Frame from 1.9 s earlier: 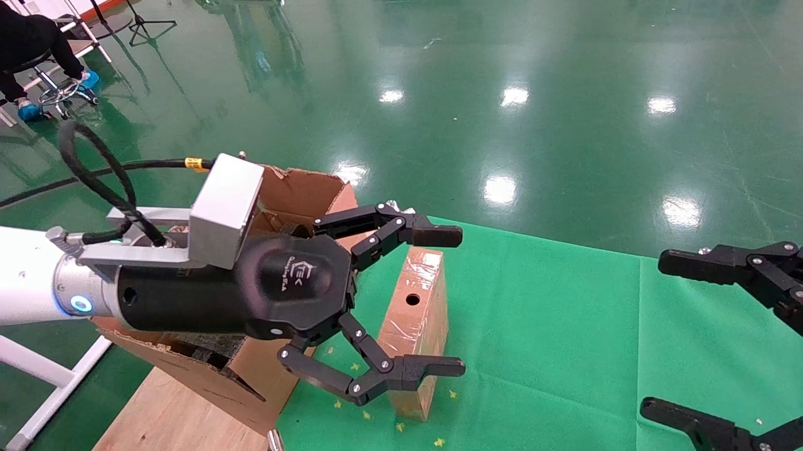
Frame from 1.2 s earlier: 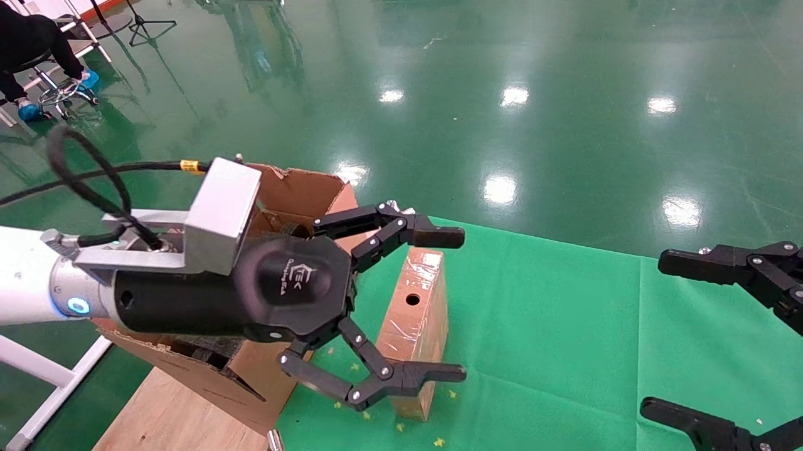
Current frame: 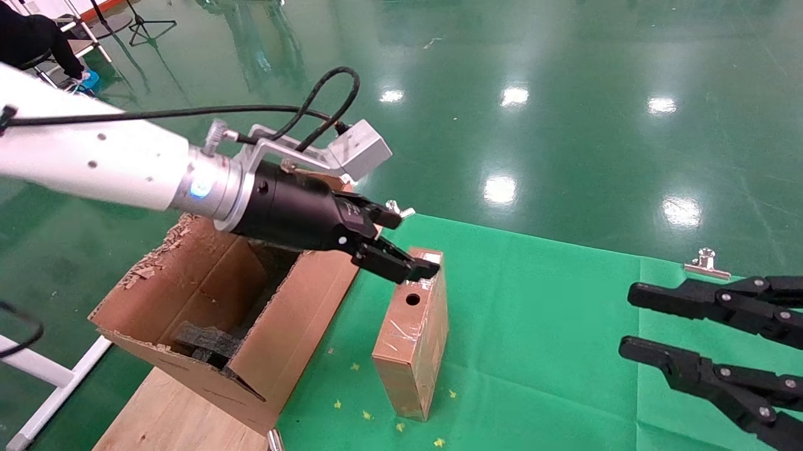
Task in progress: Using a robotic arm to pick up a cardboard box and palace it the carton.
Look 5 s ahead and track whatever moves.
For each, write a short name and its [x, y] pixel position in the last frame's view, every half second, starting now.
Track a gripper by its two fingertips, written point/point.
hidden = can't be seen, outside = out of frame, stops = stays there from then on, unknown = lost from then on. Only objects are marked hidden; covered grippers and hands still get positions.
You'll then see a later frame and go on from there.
small brown cardboard box: [413, 331] [413, 331] [413, 331] [413, 331] [413, 331] [415, 332] [402, 280] [332, 189] [223, 160] [198, 216] [195, 240]
robot's left gripper: [437, 279]/[414, 233] [440, 281]/[403, 250] [451, 307]/[411, 276] [453, 322]/[414, 287] [452, 321]/[414, 286] [451, 320]/[420, 292] [437, 288]/[422, 273] [354, 136]/[343, 127] [232, 136]/[223, 128] [214, 184]/[205, 177] [197, 201]/[189, 196]
robot's right gripper: [749, 396]/[754, 332] [743, 370]/[745, 352] [743, 364]/[744, 357] [743, 364]/[744, 357] [744, 368]/[745, 354] [747, 391]/[752, 335] [767, 431]/[774, 313] outside/[789, 305] stops

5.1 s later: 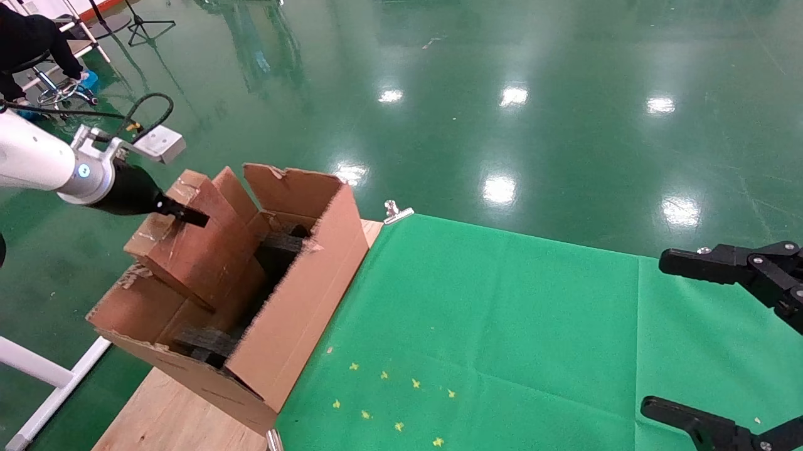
small brown cardboard box: [196, 246] [184, 267] [201, 274] [204, 281] [208, 287] [214, 293] [229, 300] [243, 308] [252, 312] stops
robot's left gripper: [197, 208]/[188, 203] [191, 232]/[183, 228] [205, 242]/[197, 238] [213, 267]/[207, 262] [218, 269]/[211, 265] [220, 272]/[207, 264] [230, 251]/[206, 236] [256, 203]/[227, 180] [281, 206]/[253, 181] [350, 218]/[327, 189] [405, 236]/[386, 196]

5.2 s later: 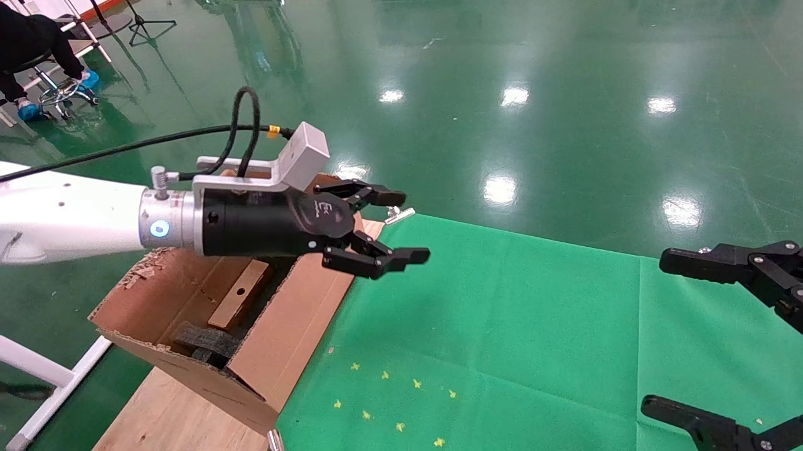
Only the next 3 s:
robot's left gripper: [423, 248]/[406, 200] [454, 308]/[447, 225] [457, 374]/[460, 256] [457, 361]/[458, 249] stops

